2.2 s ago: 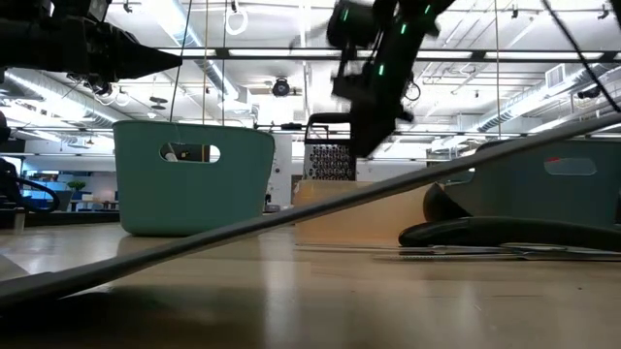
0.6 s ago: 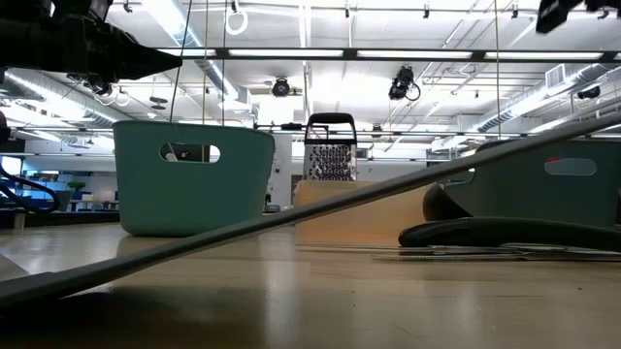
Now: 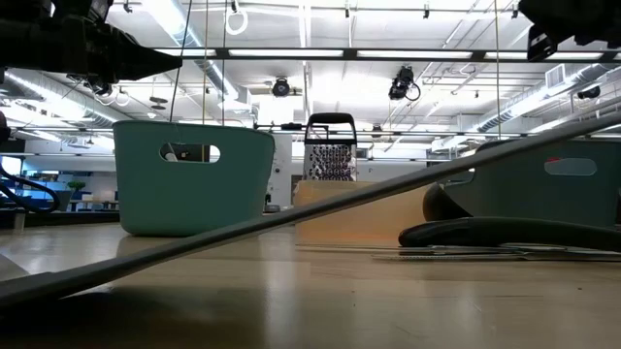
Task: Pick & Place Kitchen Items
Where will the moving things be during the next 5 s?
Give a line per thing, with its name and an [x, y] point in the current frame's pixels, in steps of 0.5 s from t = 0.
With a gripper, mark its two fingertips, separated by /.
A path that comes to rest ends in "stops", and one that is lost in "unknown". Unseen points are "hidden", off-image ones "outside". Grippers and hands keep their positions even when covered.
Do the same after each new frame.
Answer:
black-handled utensil: [553, 236] [553, 236] [553, 236] [553, 236] [553, 236] [553, 236] [553, 236] [553, 236] [550, 234] [543, 231] [531, 206]
robot's left gripper: [182, 63]/[181, 63] [182, 63]/[181, 63] [181, 62]/[181, 62] [212, 34]/[211, 33] [227, 26]/[227, 25] [216, 37]/[215, 36] [215, 45]/[215, 45] stops
robot's right gripper: [520, 6]/[520, 7] [514, 13]/[514, 14] [514, 13]/[514, 14] [512, 21]/[512, 21] [513, 21]/[512, 21] [484, 20]/[483, 21] [498, 50]/[485, 77] [544, 134]/[531, 149] [560, 216]/[548, 217] [561, 258]/[551, 253] [563, 256]/[559, 255]

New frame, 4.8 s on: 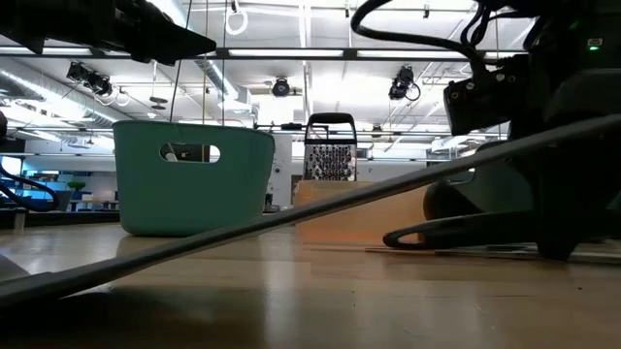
black-handled utensil: [539, 229] [521, 171] [503, 113] [585, 44] [606, 35] [558, 24] [475, 17] [459, 63] [442, 108] [450, 144] [455, 157]
dark gray-green bin: [539, 190] [539, 190] [539, 190] [539, 190] [539, 190] [539, 190] [539, 190] [539, 190] [539, 190] [539, 190] [551, 190]
robot's right gripper: [553, 255]/[550, 254] [555, 221]/[551, 220] [525, 174]/[520, 177] outside outside outside outside [405, 36]/[407, 38] [413, 112]/[416, 113] [431, 147]/[435, 148] [439, 163]/[442, 164]

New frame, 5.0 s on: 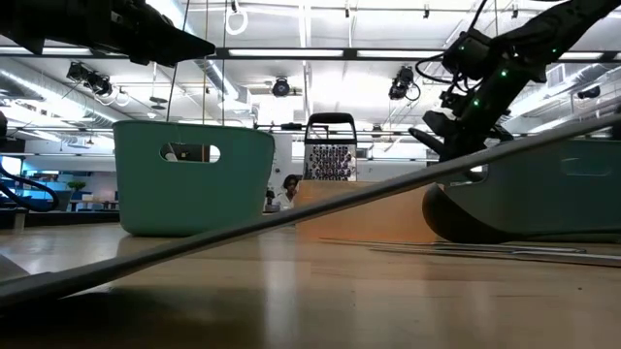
black-handled utensil: [455, 157] [457, 173] [454, 175] [460, 177] [464, 179] stops
robot's right gripper: [439, 163]/[442, 164] [443, 179]/[447, 179] [436, 184]/[442, 185] [436, 186]/[443, 188] [435, 189]/[451, 191] [445, 174]/[466, 178] [441, 166]/[462, 170] outside outside outside [502, 21]/[502, 21]

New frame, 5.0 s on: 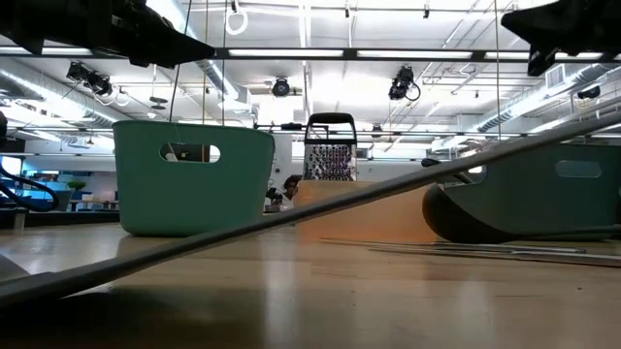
robot's left gripper: [214, 52]/[213, 51] [210, 54]/[209, 54] [199, 29]/[198, 27] [125, 51]/[113, 42] outside outside outside outside outside outside outside
robot's right gripper: [502, 21]/[502, 21] [497, 44]/[496, 44] [500, 45]/[499, 46] [500, 48]/[499, 49] [499, 54]/[498, 54] [499, 49]/[499, 50] stops

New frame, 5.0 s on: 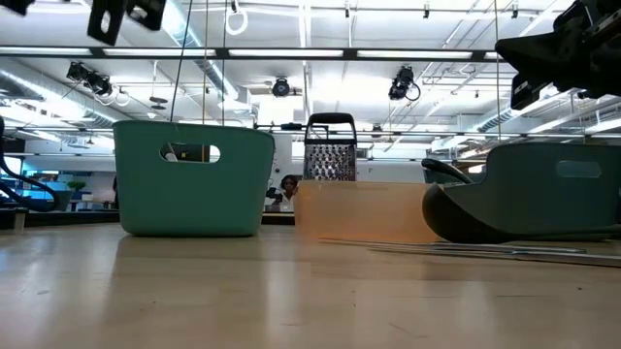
gray slotted spatula: hidden hidden hidden hidden hidden [223, 45] [212, 65] [192, 108] [174, 147] [171, 155] [169, 162]
robot's left gripper: outside outside [139, 3]/outside outside outside [191, 28]/[190, 38] [184, 53]/[179, 62] [179, 86]/[170, 95] [178, 123]/[167, 131] [178, 133]/[166, 141] [180, 135]/[166, 145]
robot's right gripper: [498, 46]/[497, 47] [498, 45]/[497, 45] [498, 44]/[497, 44] [498, 44]/[497, 44] [498, 44]/[497, 45] [498, 45]/[497, 46] [491, 49]/[491, 50] [487, 52]/[487, 52] stops

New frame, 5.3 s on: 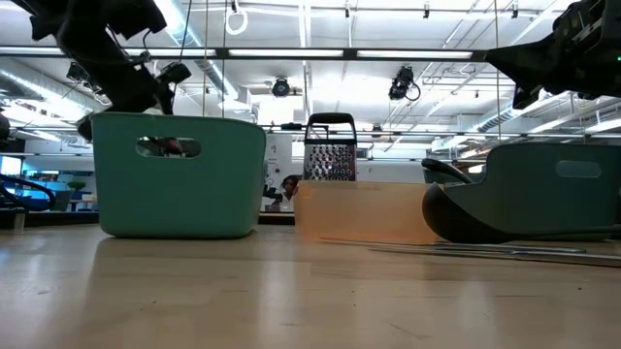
robot's left gripper: [180, 129]/[164, 140] [181, 43]/[176, 51] outside outside [160, 22]/[160, 22] [158, 29]/[157, 29] [164, 46]/[163, 45] [166, 49]/[165, 49] stops
robot's right gripper: [487, 55]/[486, 56] [487, 56]/[486, 56] [483, 60]/[483, 60] [486, 56]/[485, 57] [490, 47]/[490, 48] [492, 44]/[492, 44] [476, 50]/[476, 51] [497, 105]/[490, 116] [532, 178]/[512, 187] [536, 235]/[515, 231] [540, 250]/[521, 244]

